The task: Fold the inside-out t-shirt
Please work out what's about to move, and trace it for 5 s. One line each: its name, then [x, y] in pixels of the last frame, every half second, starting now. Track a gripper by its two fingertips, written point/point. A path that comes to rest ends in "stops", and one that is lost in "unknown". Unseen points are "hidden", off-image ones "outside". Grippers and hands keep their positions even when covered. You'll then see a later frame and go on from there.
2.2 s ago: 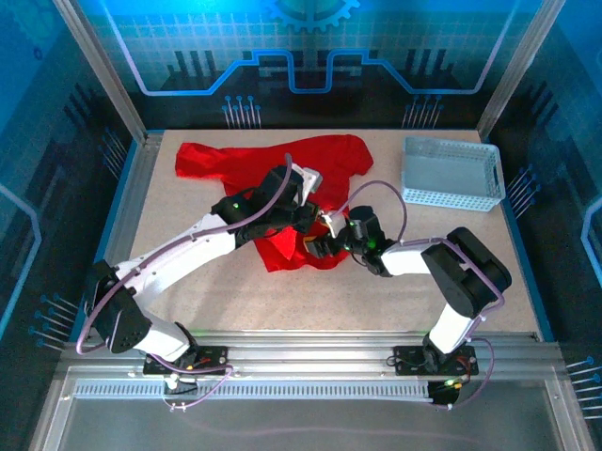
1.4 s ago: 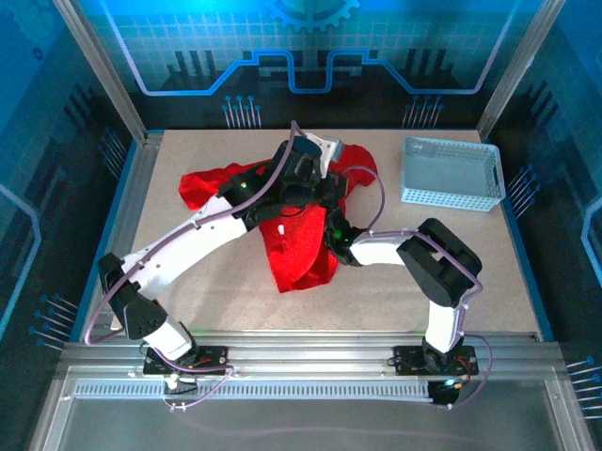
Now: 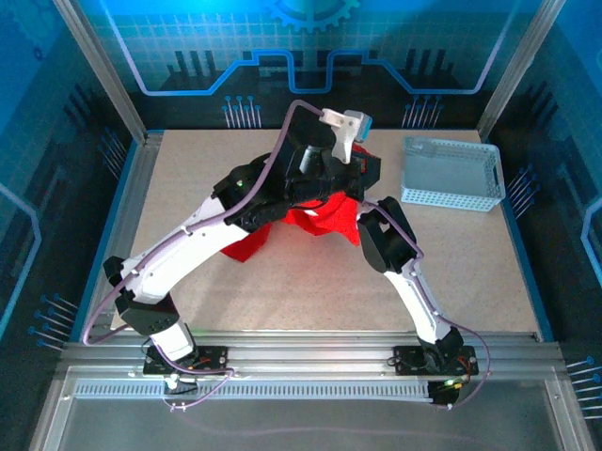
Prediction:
red t-shirt: [306, 202] [307, 203] [308, 205] [309, 212] [304, 228] [299, 238] [309, 232] [317, 235] [319, 238] [321, 239] [319, 243]
robot's left gripper: [381, 164]/[382, 164] [336, 141]/[337, 141] [257, 148]/[257, 148] [253, 201]/[259, 200] [275, 185]/[297, 185] [289, 195]/[305, 196] [258, 207]/[261, 206] [270, 203]/[292, 202] [305, 222]/[321, 226] [278, 251]/[285, 251] [282, 224]/[308, 228]
robot's right gripper: [306, 208]/[335, 206] [329, 217]/[329, 217] [326, 214]/[327, 214] [314, 199]/[315, 199] [305, 206]/[306, 206] [304, 213]/[304, 213] [340, 187]/[340, 187] [331, 198]/[332, 198] [330, 199]/[331, 199] [340, 195]/[341, 195] [335, 201]/[336, 201]

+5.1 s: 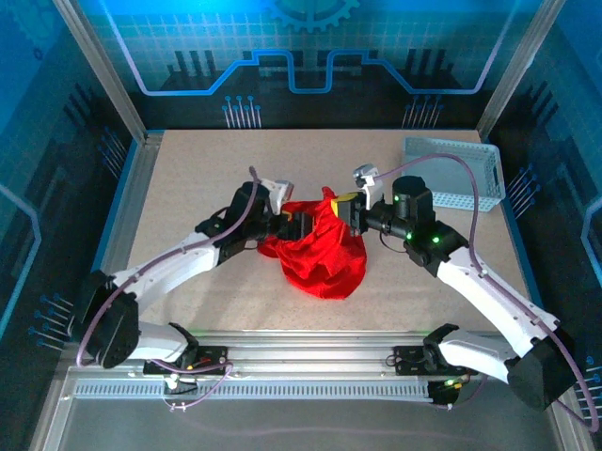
red t-shirt: [319, 244] [321, 226] [284, 176] [292, 228] [292, 231] [292, 230] [292, 236] stops
robot's left gripper: [291, 217]/[312, 222] [293, 174]/[293, 174] [291, 182]/[291, 182] [293, 240]/[309, 242] [275, 212]/[299, 211] [275, 213]/[275, 213] [241, 211]/[241, 211] [241, 215]/[259, 211] [308, 221]/[331, 227] [307, 214]/[324, 219] [311, 220]/[313, 220]
robot's right gripper: [335, 202]/[335, 201] [342, 166]/[343, 165] [332, 148]/[332, 147] [340, 218]/[359, 216] [344, 232]/[368, 234] [357, 235]/[358, 235] [371, 210]/[372, 210] [365, 228]/[382, 229] [368, 226]/[385, 228] [367, 231]/[384, 232] [364, 236]/[378, 238]

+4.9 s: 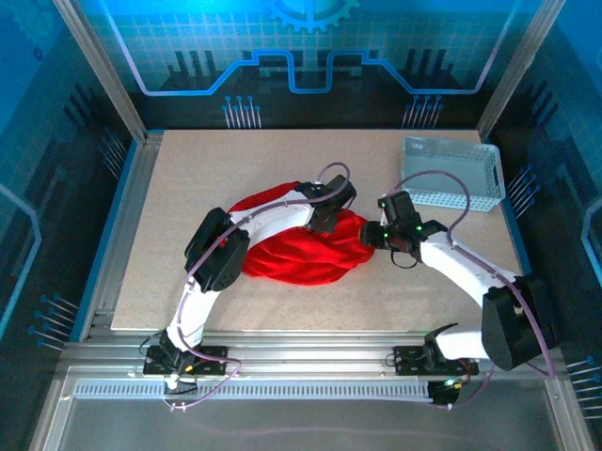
red t-shirt: [289, 237] [285, 237] [285, 238] [285, 239] [285, 239] [290, 239] [297, 241] [305, 242] [308, 242] [308, 242] [310, 238]
robot's left gripper: [310, 220]/[317, 222] [295, 204]/[295, 204] [280, 207]/[281, 207] [271, 229]/[271, 229] [268, 229]/[268, 229] [262, 178]/[262, 178] [255, 193]/[259, 193] [235, 232]/[255, 227] [262, 271]/[285, 265] [278, 279]/[295, 274] [278, 262]/[278, 262]
robot's right gripper: [365, 234]/[380, 236] [360, 234]/[374, 235] [333, 221]/[350, 223] [320, 220]/[337, 221] [324, 225]/[329, 225] [355, 155]/[356, 154] [339, 202]/[340, 201] [321, 232]/[341, 223] [334, 234]/[355, 230] [336, 239]/[353, 236] [350, 230]/[351, 230]

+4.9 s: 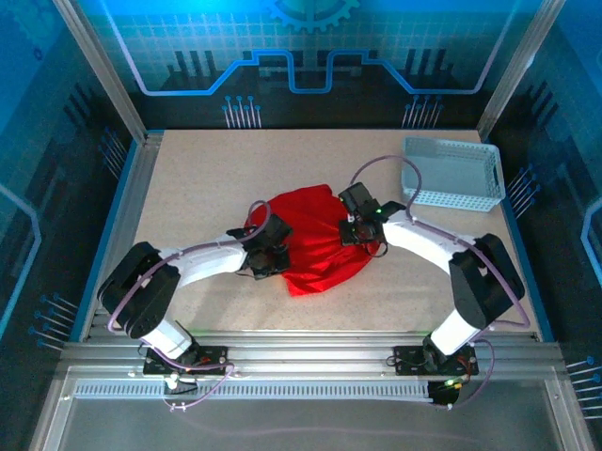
robot's left gripper: [280, 267]/[281, 267] [257, 230]/[257, 230] [268, 236]/[287, 235] [295, 235]/[313, 237] [306, 232]/[307, 233] [309, 236]/[312, 236] [296, 234]/[313, 239] [296, 230]/[321, 241] [303, 230]/[308, 232] [313, 236]/[313, 236] [314, 231]/[314, 231]
robot's right gripper: [350, 234]/[351, 234] [348, 218]/[349, 218] [315, 215]/[316, 215] [307, 213]/[308, 214] [324, 219]/[340, 220] [325, 238]/[336, 237] [331, 229]/[331, 229] [328, 227]/[329, 227] [326, 230]/[326, 230] [344, 228]/[350, 225] [338, 236]/[349, 229]

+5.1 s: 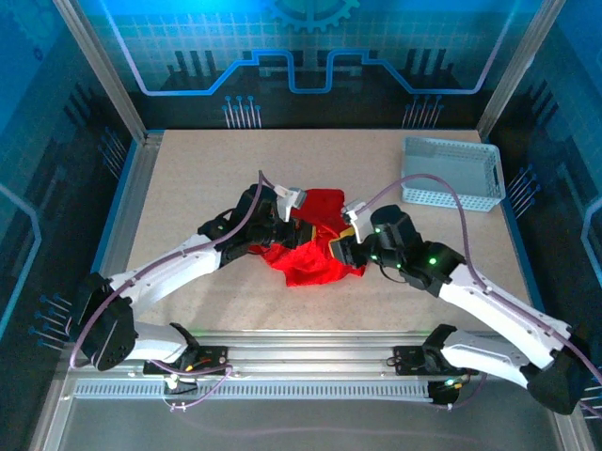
robot's left gripper: [314, 231]/[314, 231] [314, 231]/[315, 231] [313, 230]/[314, 230] [304, 209]/[308, 209] [284, 225]/[306, 228] [300, 258]/[320, 258] [319, 262]/[333, 262] [319, 270]/[320, 270] stops
robot's right gripper: [333, 242]/[342, 235] [320, 243]/[330, 237] [325, 238]/[328, 237] [334, 237]/[334, 236] [332, 248]/[332, 247] [340, 292]/[344, 289] [352, 261]/[362, 260] [341, 267]/[353, 266] [333, 271]/[344, 265] [336, 275]/[345, 269] [342, 270]/[342, 269]

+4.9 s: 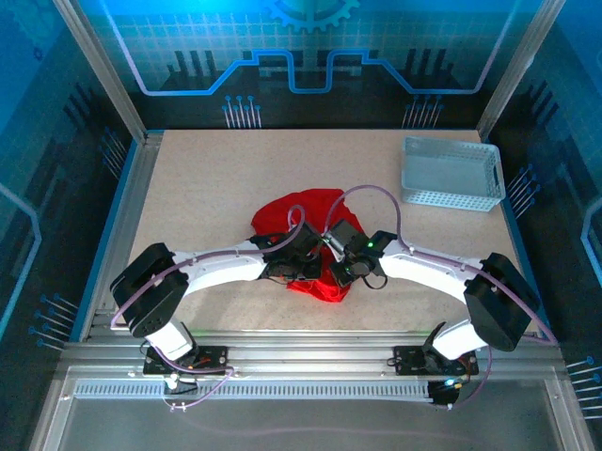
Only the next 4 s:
robot's left gripper: [316, 272]/[317, 272] [312, 268]/[318, 268] [323, 271]/[336, 274] [326, 270]/[331, 271] [326, 268]/[326, 268] [331, 265]/[332, 265] [332, 266]/[332, 266] [325, 261]/[329, 262] [306, 242]/[328, 253]
robot's right gripper: [341, 271]/[342, 271] [352, 262]/[353, 262] [347, 270]/[348, 270] [345, 267]/[346, 267] [353, 261]/[360, 259] [342, 268]/[352, 262] [338, 269]/[348, 263] [344, 251]/[345, 251] [330, 245]/[331, 245]

